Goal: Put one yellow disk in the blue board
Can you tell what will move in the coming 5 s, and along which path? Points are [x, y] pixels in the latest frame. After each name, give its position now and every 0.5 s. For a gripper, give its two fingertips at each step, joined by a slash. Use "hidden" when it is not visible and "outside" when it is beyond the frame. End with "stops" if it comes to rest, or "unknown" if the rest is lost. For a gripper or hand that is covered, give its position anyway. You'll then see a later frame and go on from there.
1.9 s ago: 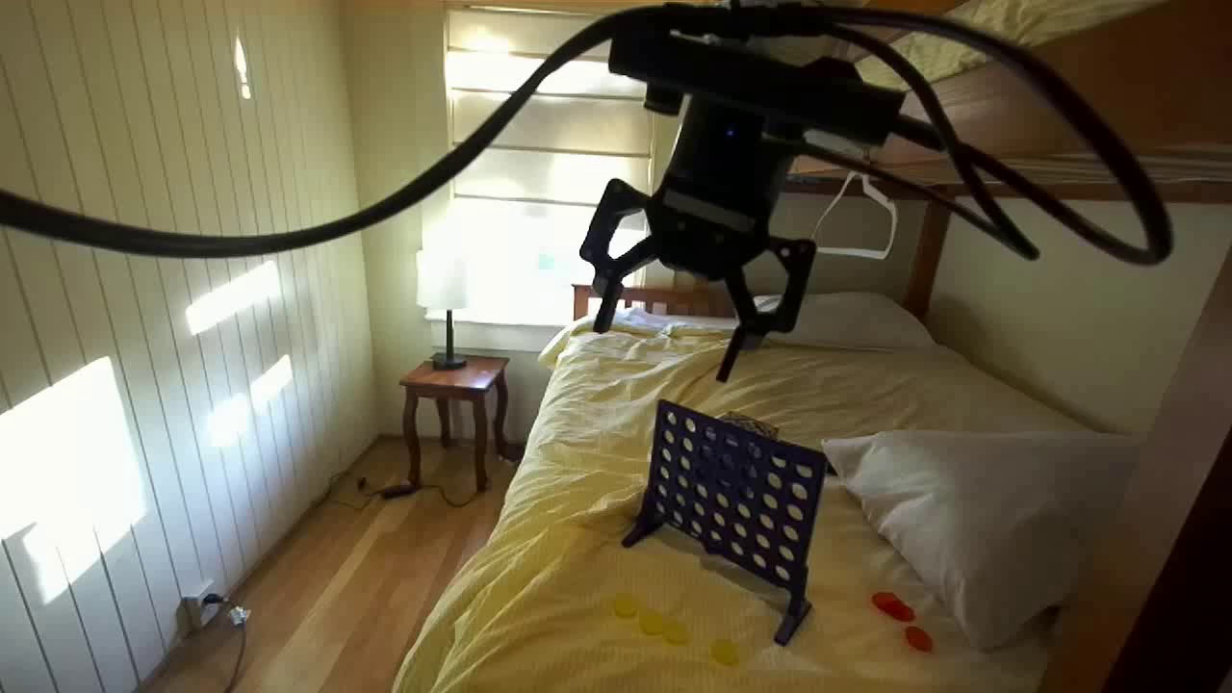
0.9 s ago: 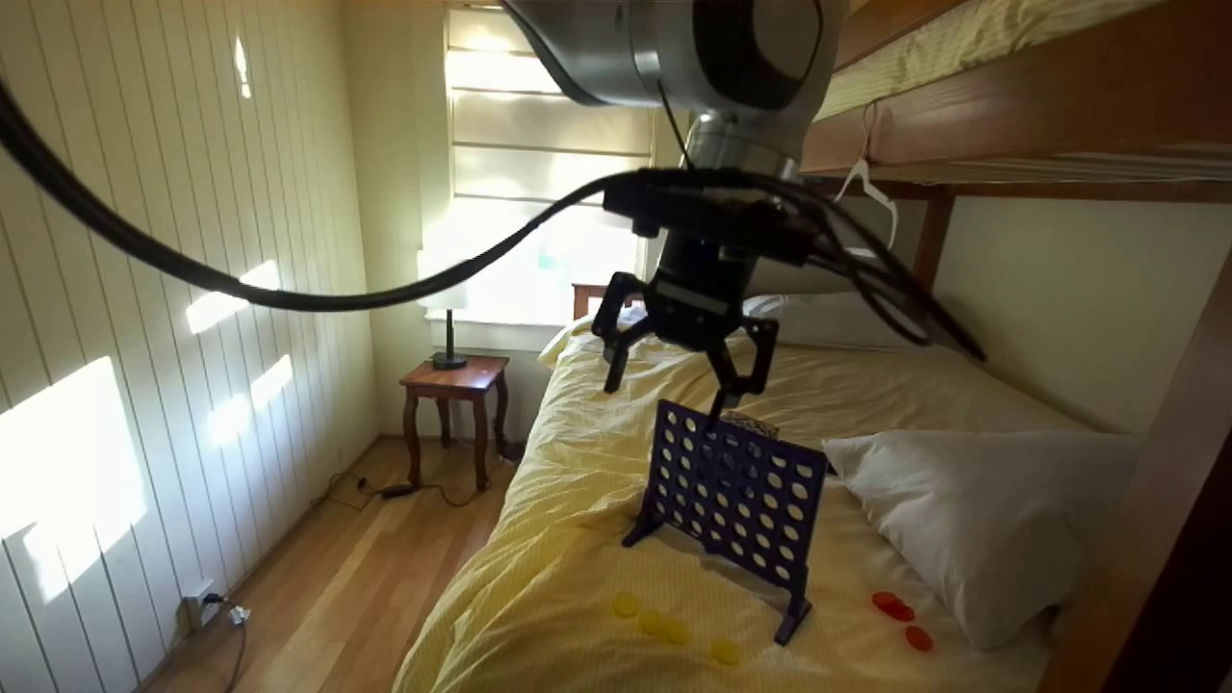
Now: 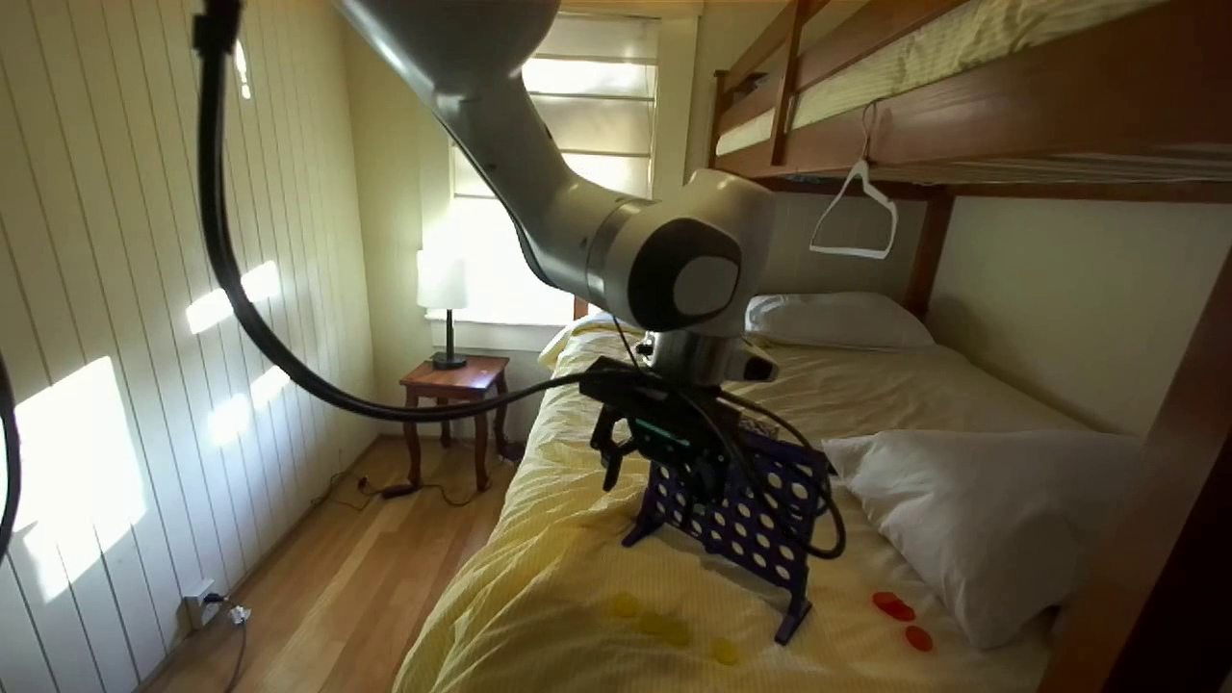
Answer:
gripper: [685, 525]/[615, 491] [681, 524]/[613, 492] [674, 538]/[611, 515] [666, 556]/[606, 539] [659, 572]/[600, 557] [659, 585]/[600, 571] [656, 595]/[596, 580] [659, 599]/[599, 585] [647, 594]/[596, 582] [650, 606]/[599, 593] [637, 605]/[611, 599]

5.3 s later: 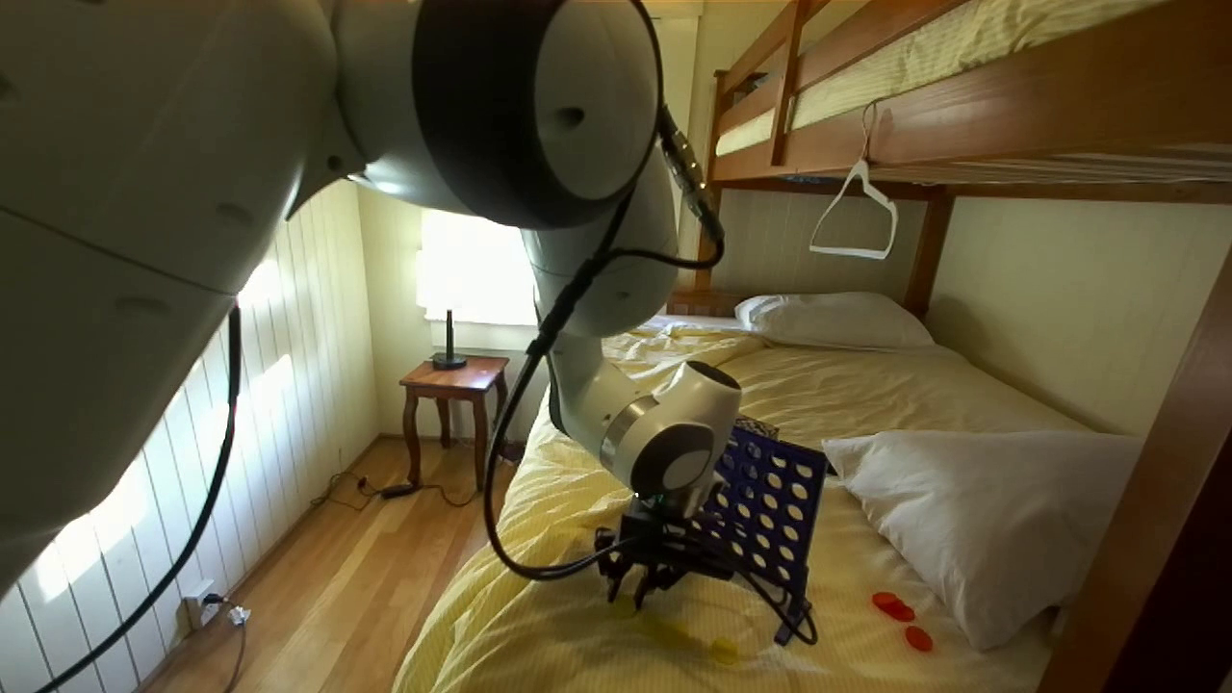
yellow disk: [626, 604] [649, 587] [673, 569] [708, 541] [750, 506] [773, 486] [784, 477] [795, 467] [801, 459] [804, 451] hidden
gripper: [637, 604]/[615, 599] [647, 603]/[625, 597] [682, 573]/[660, 566] [720, 548]/[697, 540] [772, 495]/[749, 486] [783, 481]/[760, 472] [798, 477]/[775, 467] [814, 456]/[791, 446] [807, 438]/[784, 429] [815, 436]/[793, 426] [823, 438]/[800, 428]

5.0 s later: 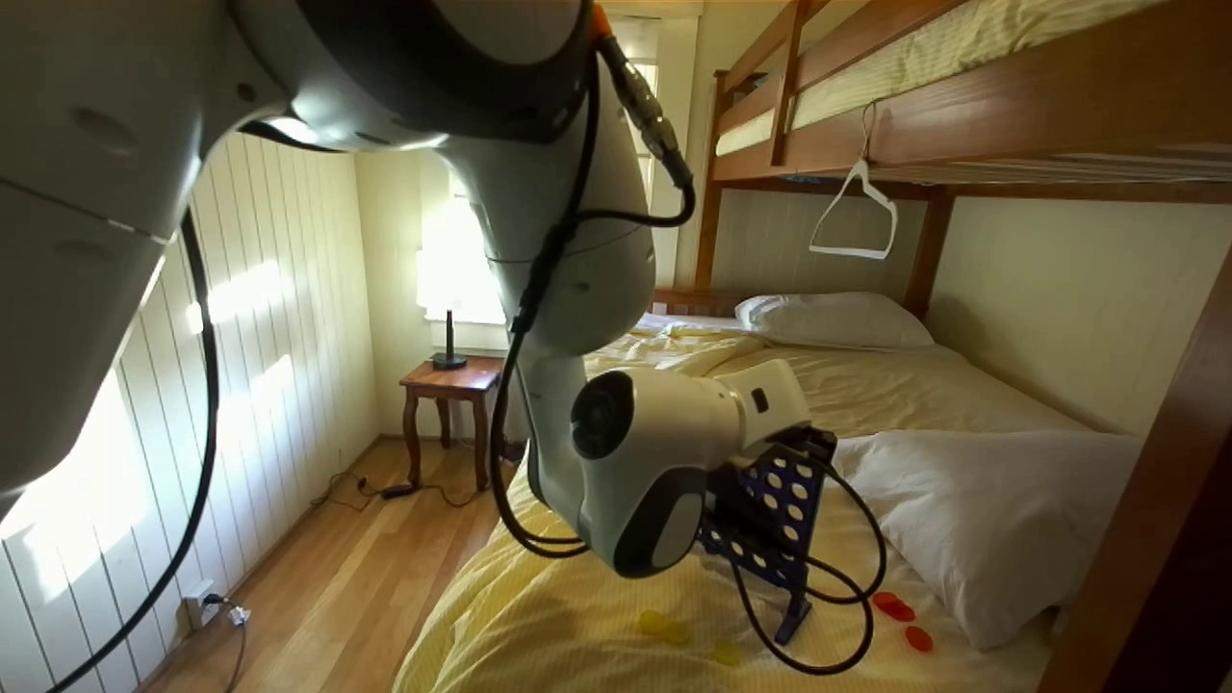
gripper: [823, 438]/[800, 428] [825, 437]/[802, 427] [825, 439]/[802, 429] [824, 441]/[802, 431] [825, 441]/[803, 431] [824, 445]/[802, 435] [822, 452]/[800, 442] [834, 459]/[785, 436] [848, 445]/[786, 417] [869, 457]/[804, 424] [866, 471]/[796, 440]

